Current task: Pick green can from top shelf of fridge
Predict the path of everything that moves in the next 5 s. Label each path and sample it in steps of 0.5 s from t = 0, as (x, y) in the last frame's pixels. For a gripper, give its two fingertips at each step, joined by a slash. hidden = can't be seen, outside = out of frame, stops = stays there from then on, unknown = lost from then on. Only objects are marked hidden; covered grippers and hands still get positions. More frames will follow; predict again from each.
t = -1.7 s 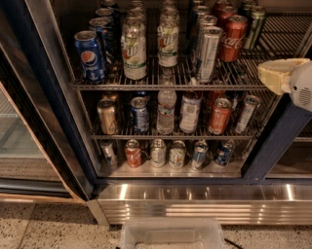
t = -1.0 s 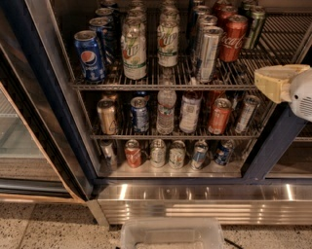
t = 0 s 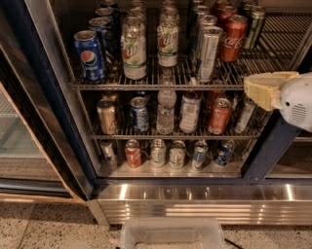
robot gripper with yellow fingers: (245, 85)/(247, 81) (235, 86)/(238, 83) (228, 88)/(231, 85) (223, 89)/(226, 86) (219, 89)/(222, 87) (224, 84)/(227, 82) (229, 80)/(233, 78) (233, 70)/(237, 69) (232, 51)/(236, 50) (234, 41)/(238, 40) (240, 35)/(245, 34)

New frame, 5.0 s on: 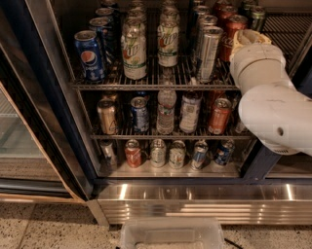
robot gripper with yellow fingers: (240, 35)/(245, 34) (263, 17)/(269, 17) (272, 11)/(278, 11) (285, 10)/(291, 10) (286, 14)/(292, 14) (278, 26)/(284, 26) (273, 33)/(279, 33) (273, 33)/(279, 33) (273, 33)/(279, 33) (270, 32)/(277, 32) (258, 28)/(279, 28)

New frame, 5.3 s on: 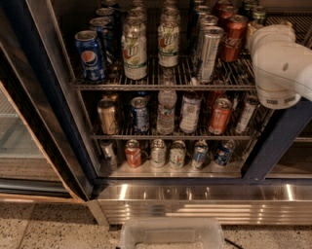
robot gripper with yellow fingers: (251, 26)/(283, 25) (256, 26)/(275, 25) (261, 25)/(268, 24) (262, 24)/(267, 24) (262, 24)/(267, 24) (262, 24)/(267, 24) (262, 24)/(267, 24) (262, 24)/(267, 24) (261, 24)/(268, 24) (255, 25)/(280, 23) (259, 23)/(283, 21)

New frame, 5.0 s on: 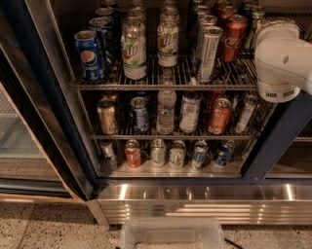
robot gripper with yellow fingers: (259, 23)/(283, 21) (261, 23)/(283, 21) (261, 23)/(283, 22) (263, 24)/(281, 22) (265, 23)/(273, 22) (264, 23)/(270, 22) (261, 23)/(268, 22) (258, 23)/(273, 21) (254, 24)/(277, 21) (254, 24)/(277, 21) (260, 23)/(268, 22)

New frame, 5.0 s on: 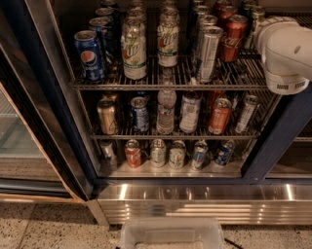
robot gripper with yellow fingers: (260, 23)/(268, 22) (258, 23)/(271, 22) (254, 24)/(278, 20) (258, 23)/(271, 22) (257, 21)/(264, 20) (254, 19)/(261, 18) (254, 19)/(260, 18) (256, 18)/(261, 17) (259, 18)/(265, 17) (267, 20)/(272, 19) (275, 22)/(280, 21)

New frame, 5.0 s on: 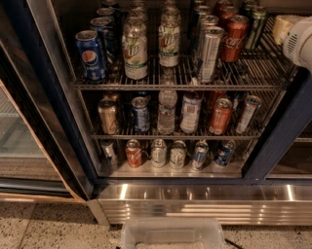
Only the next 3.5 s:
robot gripper with yellow fingers: (275, 22)/(280, 21) (274, 25)/(278, 23) (268, 33)/(272, 30) (269, 42)/(273, 39) (284, 50)/(287, 47) (293, 56)/(297, 53) outside outside

